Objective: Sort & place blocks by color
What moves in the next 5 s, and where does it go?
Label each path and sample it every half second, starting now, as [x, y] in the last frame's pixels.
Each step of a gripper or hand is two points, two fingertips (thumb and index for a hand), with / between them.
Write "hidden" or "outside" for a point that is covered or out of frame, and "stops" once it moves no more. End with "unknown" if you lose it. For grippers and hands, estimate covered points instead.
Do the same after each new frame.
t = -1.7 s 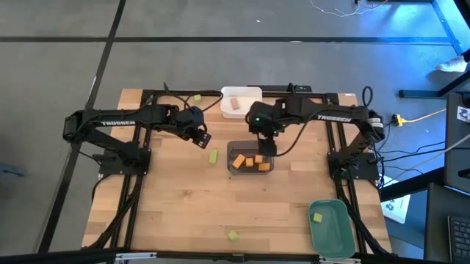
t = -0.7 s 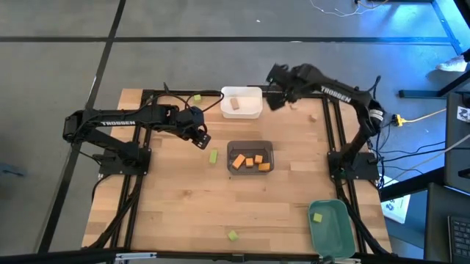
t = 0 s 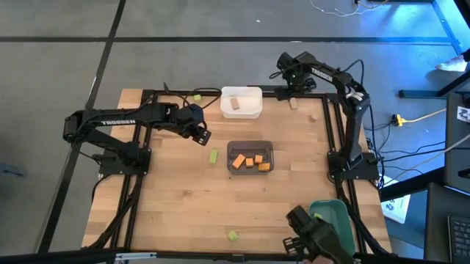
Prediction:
wooden rectangular block: [293, 103] [293, 103] [292, 104] [290, 104] [286, 105] stops
green cube: [317, 218] hidden hidden hidden [317, 218] [317, 218] [317, 218] [317, 218] [313, 219] [309, 221] [308, 221]
hand on the right: [304, 260]/[312, 254] [302, 257]/[308, 249] [299, 254]/[305, 245] [299, 257]/[305, 248] [298, 258]/[305, 250] outside [292, 261]/[300, 257] [293, 260]/[301, 254] [295, 260]/[303, 254] stops
robot's right gripper: [288, 101]/[298, 98] [291, 105]/[301, 103] [287, 106]/[297, 104] [284, 107]/[293, 105] [279, 114]/[287, 110] [278, 113]/[285, 107] [280, 110]/[288, 105] [279, 108]/[288, 103] [279, 109]/[288, 105] [281, 110]/[287, 108] [284, 105]/[288, 103]

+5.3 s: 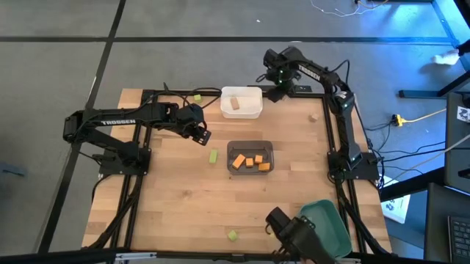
robot's right gripper: [280, 99]/[284, 96] [251, 103]/[254, 100] [247, 107]/[250, 104] [247, 109]/[250, 104] [266, 105]/[271, 100] [294, 99]/[299, 94] [308, 109]/[314, 105] [306, 112]/[313, 111] [305, 114]/[312, 113] stops

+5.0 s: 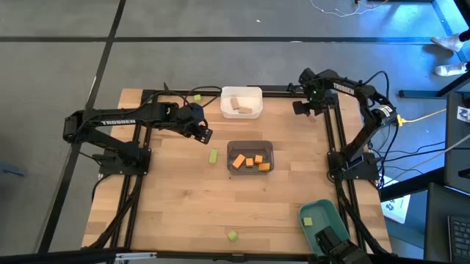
robot's left gripper: [200, 131]/[206, 134] [200, 131]/[206, 134] [200, 131]/[206, 134] [200, 130]/[206, 134] [196, 132]/[202, 135] [180, 116]/[187, 117] [163, 108]/[170, 107] [165, 106]/[172, 105] [169, 107]/[175, 105] [169, 107]/[176, 106] [172, 105]/[179, 103]
robot's right gripper: [307, 116]/[315, 115] [305, 117]/[313, 117] [305, 115]/[312, 115] [306, 113]/[314, 113] [302, 108]/[310, 106] [294, 109]/[299, 104] [286, 120]/[288, 113] stops

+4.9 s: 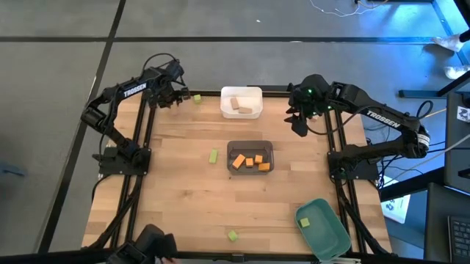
wooden rectangular block: [173, 109] [173, 109] [173, 109] [173, 109] [174, 109] [174, 109] hidden hidden hidden [232, 98] [232, 99]
hand on the left: [161, 261]/[167, 257] [161, 255]/[168, 248] [161, 252]/[168, 245] [161, 253]/[169, 245] [160, 255]/[168, 249] [159, 258]/[166, 253] outside outside outside outside outside
robot's left gripper: [172, 107]/[178, 105] [171, 107]/[180, 103] [169, 109]/[179, 106] [170, 112]/[179, 108] [171, 111]/[178, 108] [174, 110]/[179, 110] [180, 109]/[184, 109] [194, 97]/[198, 98] [224, 93]/[228, 96] [230, 100]/[234, 102] [231, 100]/[235, 103]

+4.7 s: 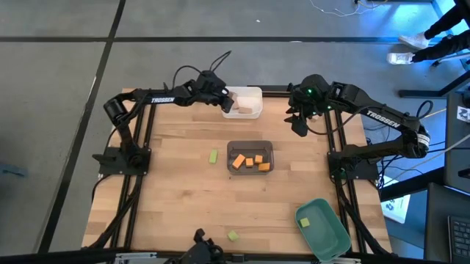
wooden rectangular block: [232, 98] [232, 100] [233, 103] [233, 105] [232, 107] stops
robot's left gripper: [231, 99]/[234, 102] [231, 100]/[234, 103] [229, 98]/[233, 100] [230, 99]/[233, 102] [230, 99]/[234, 103] [229, 93]/[234, 98] [205, 102]/[212, 107] [187, 130]/[195, 135] [197, 149]/[206, 152] [199, 153]/[208, 156] [199, 153]/[208, 156]

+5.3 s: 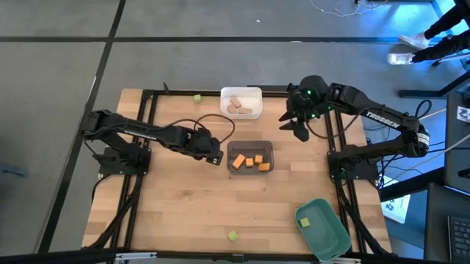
robot's left gripper: [205, 151]/[213, 155] [209, 155]/[218, 159] [212, 157]/[220, 160] [214, 154]/[222, 157] [212, 157]/[220, 160] [209, 159]/[213, 161] [212, 159]/[215, 162] [229, 159]/[230, 163] [235, 161]/[235, 165] [237, 165]/[237, 169] [238, 166]/[238, 171]
robot's right gripper: [279, 129]/[279, 121] [278, 140]/[276, 131] [278, 140]/[276, 132] [277, 140]/[275, 132] [277, 140]/[275, 131] [277, 140]/[276, 131] [285, 142]/[283, 132] [273, 150]/[269, 140] [254, 161]/[249, 152] [247, 165]/[241, 157] [245, 169]/[239, 161]

